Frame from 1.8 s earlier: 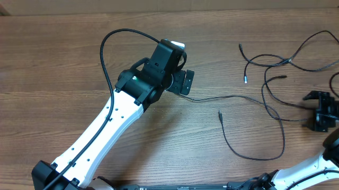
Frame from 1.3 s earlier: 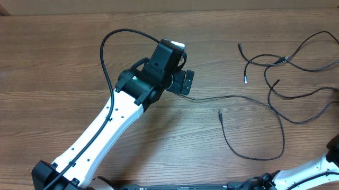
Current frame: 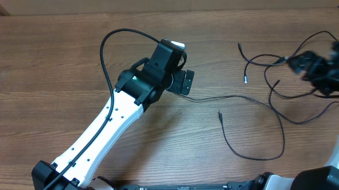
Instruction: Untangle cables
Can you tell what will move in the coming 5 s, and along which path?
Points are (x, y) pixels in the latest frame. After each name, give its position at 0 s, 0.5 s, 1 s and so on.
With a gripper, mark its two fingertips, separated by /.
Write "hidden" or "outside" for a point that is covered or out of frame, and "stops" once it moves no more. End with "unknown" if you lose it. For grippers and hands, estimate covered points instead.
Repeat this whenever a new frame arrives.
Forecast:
thin black USB cable: (245, 121) (245, 121) (245, 121) (245, 121) (245, 122) (245, 122) (245, 122) (242, 122) (237, 123) (236, 115) (239, 94)
robot's right gripper: (284, 63)/(305, 77) (250, 90)/(274, 96) (243, 96)/(264, 86) (243, 107)/(258, 95) (249, 107)/(256, 102) (248, 106)/(260, 97) (254, 104)/(270, 94) (253, 104)/(259, 100) (250, 106)/(251, 106) (240, 93)/(240, 93) (236, 54)/(236, 54)

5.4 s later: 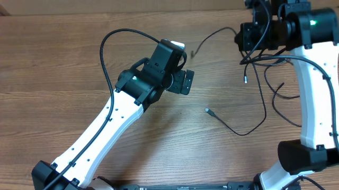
thin black USB cable: (239, 82) (225, 76) (222, 75) (220, 73) (217, 74) (217, 74) (217, 72) (213, 72) (213, 71) (209, 71) (209, 70)
robot's left gripper: (160, 70)/(188, 78) (160, 70)/(188, 78) (183, 62)/(207, 77) (208, 50)/(223, 78) (205, 39)/(214, 72) (217, 36)/(224, 72) (221, 28)/(232, 62) (228, 32)/(238, 66) (225, 24)/(246, 54) (219, 25)/(241, 53) (220, 23)/(241, 50)
robot's right gripper: (238, 39)/(238, 39) (236, 44)/(236, 44) (234, 47)/(234, 47) (232, 45)/(232, 45) (221, 49)/(221, 49) (217, 50)/(217, 50) (213, 45)/(213, 45) (213, 41)/(213, 41) (213, 38)/(213, 38) (214, 37)/(214, 37) (217, 35)/(217, 35)

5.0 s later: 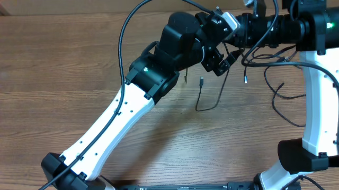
thin black USB cable: (209, 70) (199, 65) (192, 64) (189, 66) (185, 67) (181, 69) (181, 49) (188, 59) (197, 62) (201, 61) (214, 62)
robot's left gripper: (220, 23)/(241, 50) (212, 20)/(235, 44) (215, 29)/(228, 42) (220, 36)/(220, 36) (204, 35)/(205, 35) (198, 28)/(198, 28) outside outside (202, 0)/(202, 0) (207, 3)/(207, 3) (189, 10)/outside
robot's right gripper: (217, 35)/(217, 35) (215, 34)/(215, 34) (215, 32)/(215, 32) (216, 30)/(216, 30) (242, 23)/(242, 23) (249, 24)/(251, 24) (230, 29)/(248, 23) (198, 43)/(215, 28) (190, 46)/(202, 34) (198, 39)/(198, 39) (210, 29)/(210, 29)

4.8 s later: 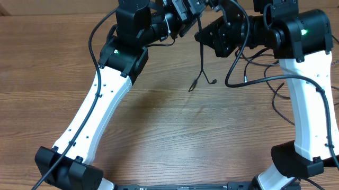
thin black USB cable: (201, 59) (234, 67) (270, 71) (255, 49) (227, 22) (243, 20) (269, 29) (277, 38) stops
robot's left gripper: (201, 12)/outside (170, 32)/(185, 19) (151, 52)/(174, 43) (151, 53)/(175, 46) (147, 54)/(172, 46) stops
robot's right gripper: (199, 36)/(199, 36) (245, 19)/(245, 19) (299, 37)/(299, 37) (293, 29)/(293, 29) outside outside (316, 9)/(316, 9) (308, 17)/(314, 39) (316, 19)/(322, 41) outside (314, 43)/outside

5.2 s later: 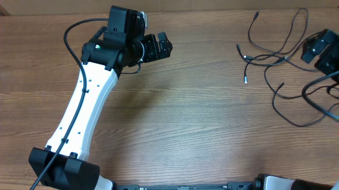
robot's left gripper: (147, 54)/(172, 46) (147, 54)/(172, 46) (147, 54)/(172, 46) (147, 54)/(172, 46) (147, 54)/(172, 46) (141, 57)/(167, 50) (126, 59)/(157, 61) (101, 73)/(131, 78) (95, 96)/(124, 100) (98, 111)/(124, 111) (97, 111)/(124, 111)
robot's right gripper: (308, 44)/outside (299, 46)/(332, 66) stops

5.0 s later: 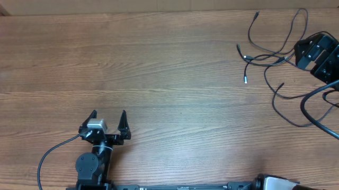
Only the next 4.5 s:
robot's right gripper: (299, 46)/(332, 66) (299, 46)/(332, 66) (299, 46)/(332, 66) (314, 42)/outside (311, 41)/outside (277, 65)/(296, 74) (260, 94)/(283, 97) (258, 101)/(282, 106) (253, 104)/(280, 108) (253, 104)/(280, 108)

